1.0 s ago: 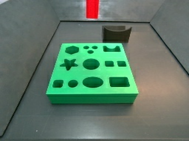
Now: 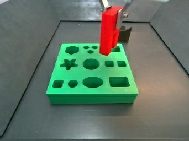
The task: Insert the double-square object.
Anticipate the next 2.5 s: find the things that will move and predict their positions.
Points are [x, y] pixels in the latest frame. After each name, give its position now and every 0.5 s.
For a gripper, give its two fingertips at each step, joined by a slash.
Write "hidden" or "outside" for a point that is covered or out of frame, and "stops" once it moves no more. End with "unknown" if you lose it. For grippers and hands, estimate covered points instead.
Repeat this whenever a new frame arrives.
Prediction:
red double-square object: [110, 30] [116, 39] [121, 45] [124, 48] [121, 48] [118, 49]
robot gripper: [118, 29]/[106, 24] [122, 39]/[113, 34] [126, 46]/[120, 40] [127, 50]/[124, 43] [124, 50]/[122, 43] [121, 51]/[120, 44]

